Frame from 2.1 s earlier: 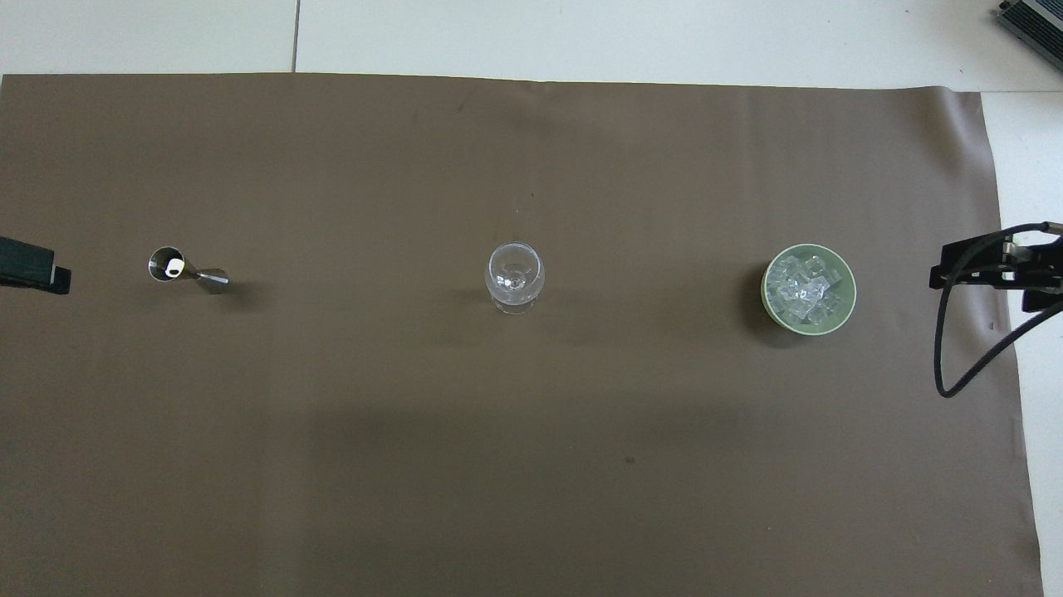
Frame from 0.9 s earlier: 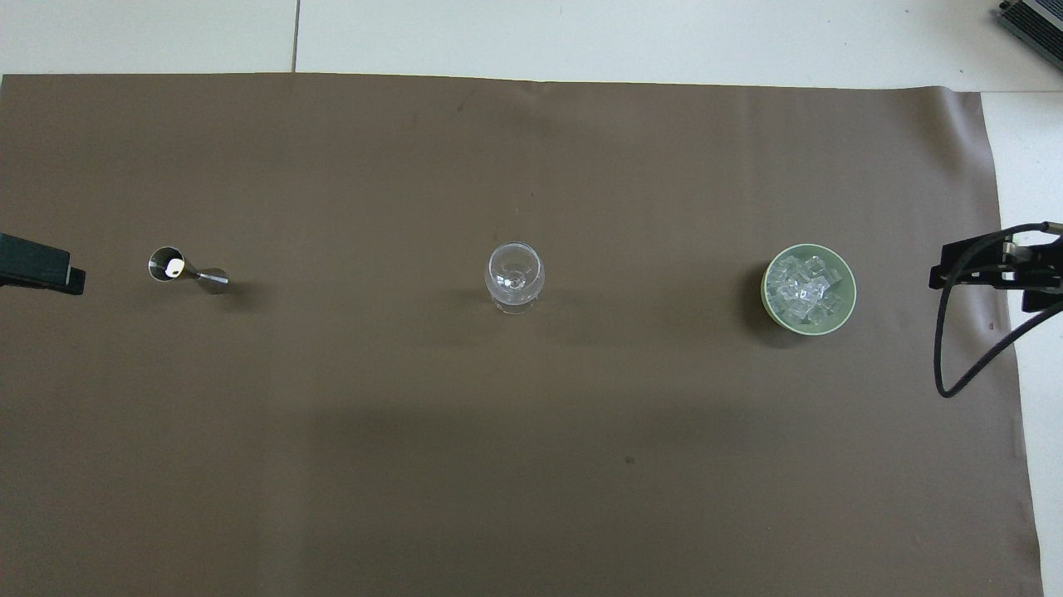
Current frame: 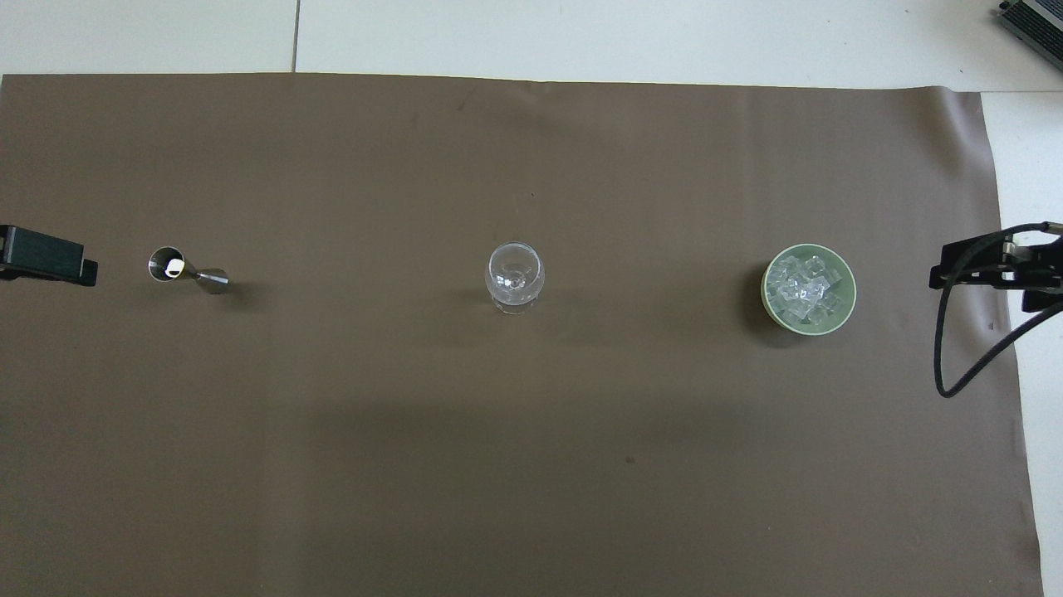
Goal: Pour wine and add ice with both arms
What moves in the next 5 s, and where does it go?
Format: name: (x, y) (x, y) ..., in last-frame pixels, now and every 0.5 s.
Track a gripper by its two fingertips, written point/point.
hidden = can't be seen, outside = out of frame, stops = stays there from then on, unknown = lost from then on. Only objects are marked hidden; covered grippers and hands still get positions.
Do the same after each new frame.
robot's left gripper: (86, 274)/outside (97, 267)/outside (93, 265)/outside (74, 266)/outside (84, 245)/(5, 259) (89, 229)/(29, 263) (102, 213)/(67, 273) (84, 204)/(74, 273) (83, 211)/(85, 279) (78, 206)/(91, 270) (129, 236)/(138, 292)

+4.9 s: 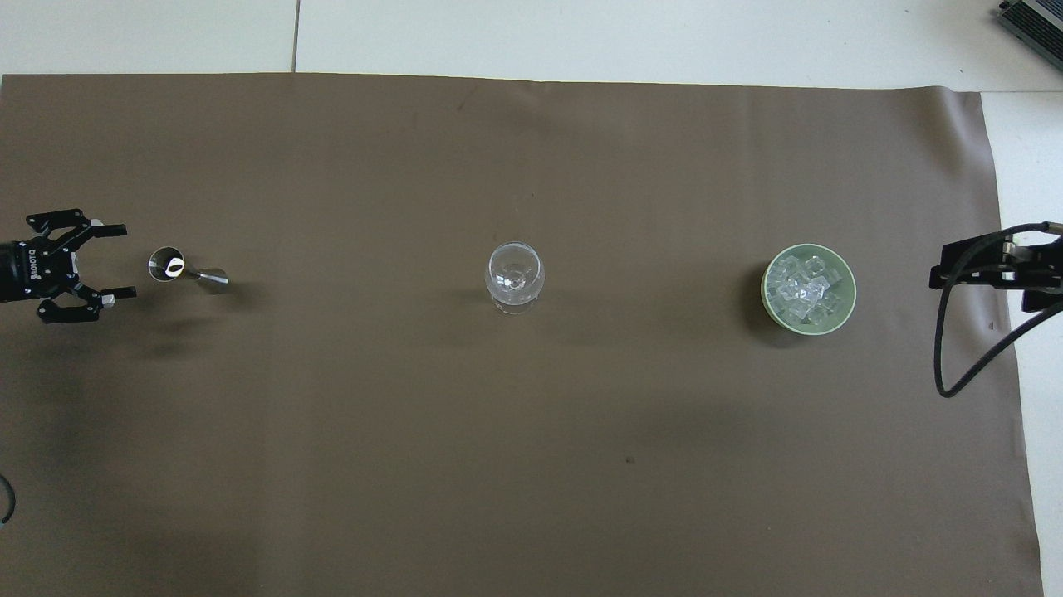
robot's left gripper: (124, 231)/(133, 288) (154, 248)/(160, 305) (177, 249)/(186, 305) (185, 251)/(196, 307) (194, 252)/(207, 306) (191, 249)/(205, 303) (190, 253)/(202, 296) (197, 264)/(201, 276) (197, 264)/(201, 276) (195, 261)/(199, 273) (198, 250)/(201, 264)

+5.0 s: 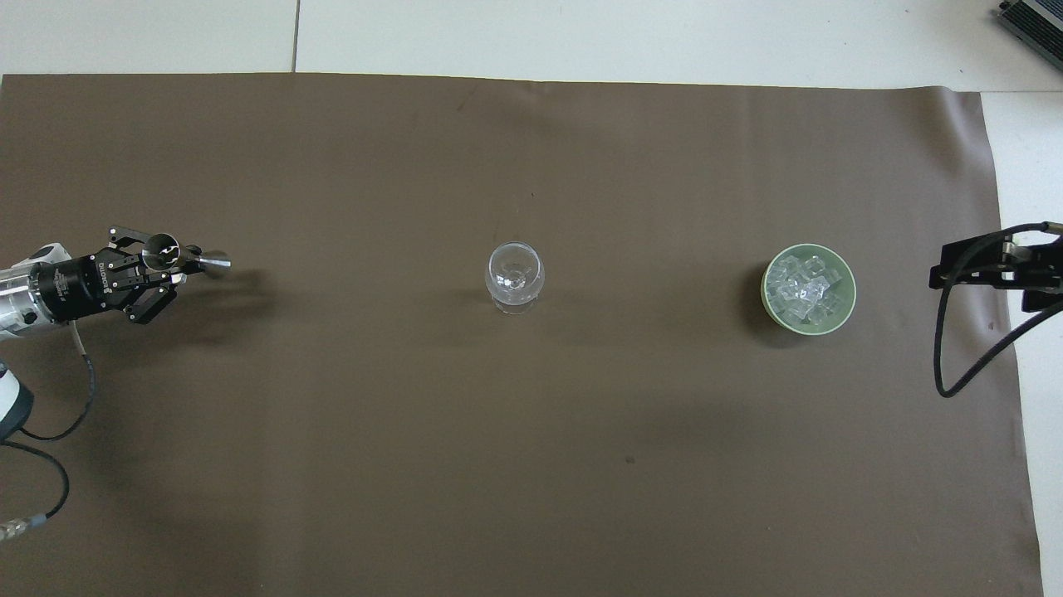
steel jigger: (184, 257) (211, 246) (243, 235) (280, 226) (318, 217) (415, 215) (490, 242) (501, 249) (498, 247) stops
robot's left gripper: (198, 251)/(201, 264) (223, 239)/(225, 254) (255, 227)/(257, 243) (294, 218)/(296, 234) (330, 213)/(332, 229) (420, 213)/(423, 229) (477, 235)/(480, 251) (494, 236)/(497, 253) (481, 228)/(482, 244) (490, 220)/(489, 236) (488, 220)/(485, 236)

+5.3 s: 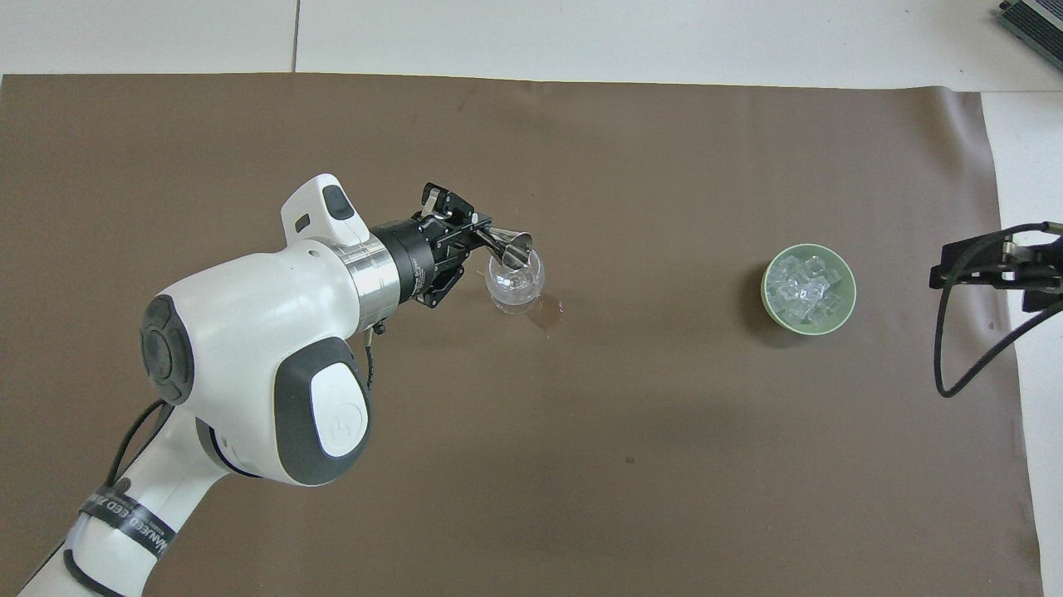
steel jigger: (492, 239) (480, 229) (475, 225) (471, 221) (466, 216) (466, 210) (463, 206) (452, 210) (424, 216) (353, 205) (272, 207)
robot's left gripper: (482, 216)/(479, 232) (470, 208)/(467, 223) (468, 207)/(464, 222) (466, 207)/(460, 220) (465, 201)/(457, 214) (468, 195)/(460, 207) (471, 192)/(461, 203) (451, 191)/(444, 204) (421, 200)/(419, 216) (345, 193)/(347, 209) (266, 209)/(269, 224)
robot's right gripper: (1024, 299)/(937, 278) (1024, 299)/(937, 278) (1024, 299)/(937, 278) (1024, 299)/(937, 278) (1024, 299)/(937, 278) (1024, 299)/(937, 278) (1027, 299)/(940, 277) (1019, 298)/(932, 277) (977, 275)/(895, 261) (909, 265)/(838, 270) (868, 268)/(807, 285)

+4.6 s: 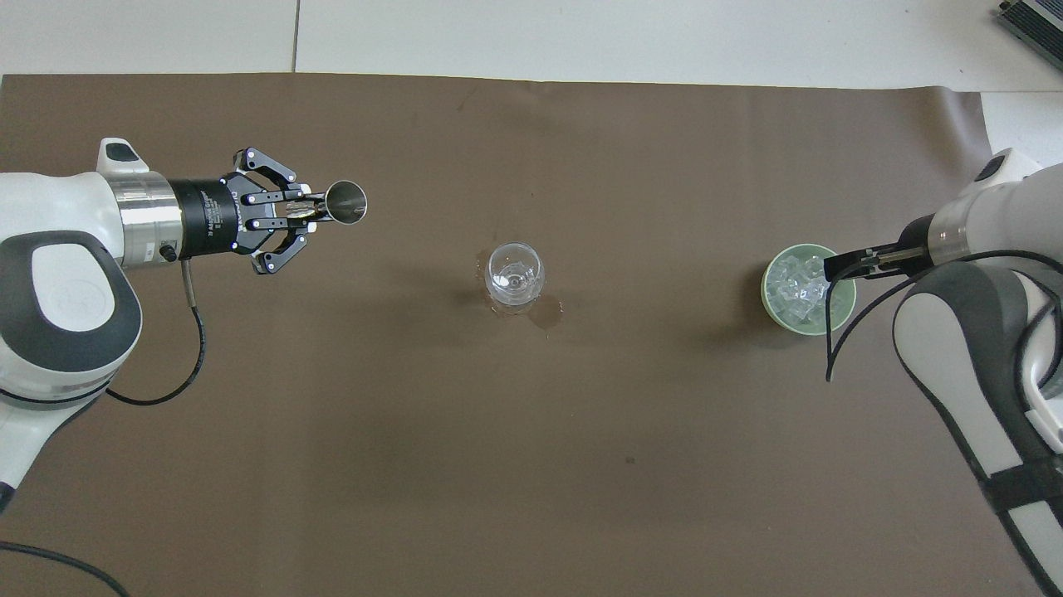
steel jigger: (337, 204) (258, 207) (226, 203) (189, 198) (167, 209) (168, 223) (178, 234) (186, 246) stops
clear ice cube: (809, 295) (809, 295) (809, 295) (809, 295) (809, 295) (809, 295) (820, 285) (823, 262) (753, 244) (643, 241) (562, 255)
robot's left gripper: (326, 197)/(329, 213) (258, 209)/(261, 224) (235, 206)/(239, 219) (200, 198)/(205, 210) (179, 205)/(184, 217) (178, 222)/(183, 234) (190, 231)/(194, 243) (198, 242)/(201, 254) (198, 247)/(202, 263) (174, 232)/(187, 283) (139, 224)/(154, 281)
robot's right gripper: (897, 262)/(830, 270) (862, 270)/(802, 288) (844, 276)/(789, 293) (831, 282)/(790, 294) (822, 284)/(796, 293) (818, 286)/(800, 291) (827, 277)/(813, 281) (843, 253)/(826, 255) (764, 233)/(746, 231) (659, 229)/(641, 224) (572, 233)/(554, 227)

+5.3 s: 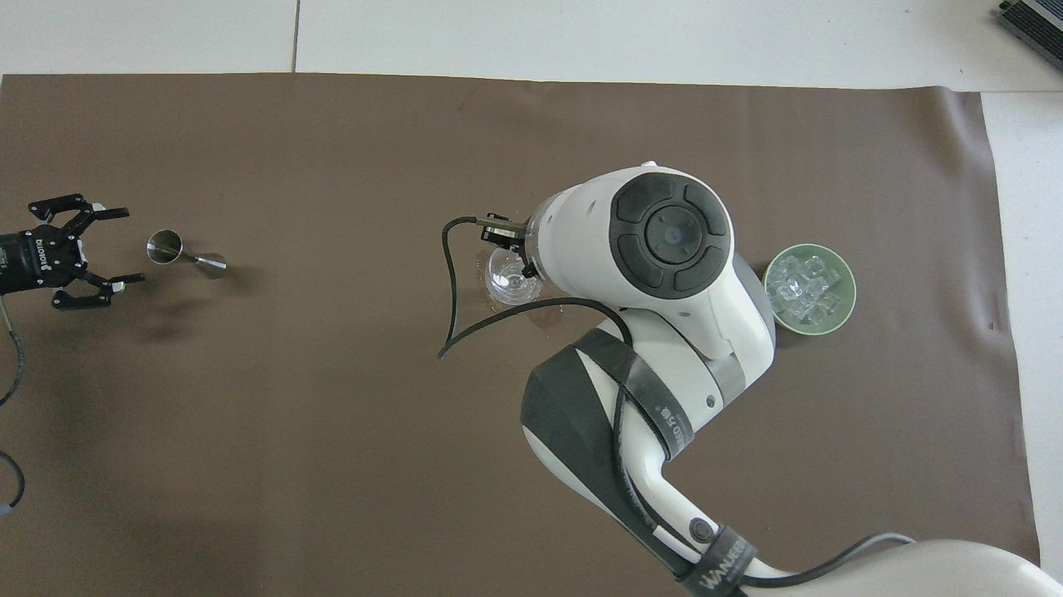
robot's left gripper: (126, 214)/(141, 273) (78, 190)/(94, 257) (69, 175)/(80, 246) (67, 169)/(60, 241) (49, 170)/(20, 236) (34, 176)/outside (24, 223)/outside (69, 280)/outside (65, 311)/outside (50, 312)/outside (29, 300)/outside
robot's right gripper: (537, 248)/(519, 243) (524, 254)/(507, 249) (523, 256)/(506, 251) (521, 257)/(501, 252) (531, 259)/(492, 247) (544, 242)/(470, 221) (666, 186)/(587, 167) (836, 180)/(748, 160) (1003, 224)/(905, 205) (1033, 242)/(939, 222) (1020, 272)/(932, 257)

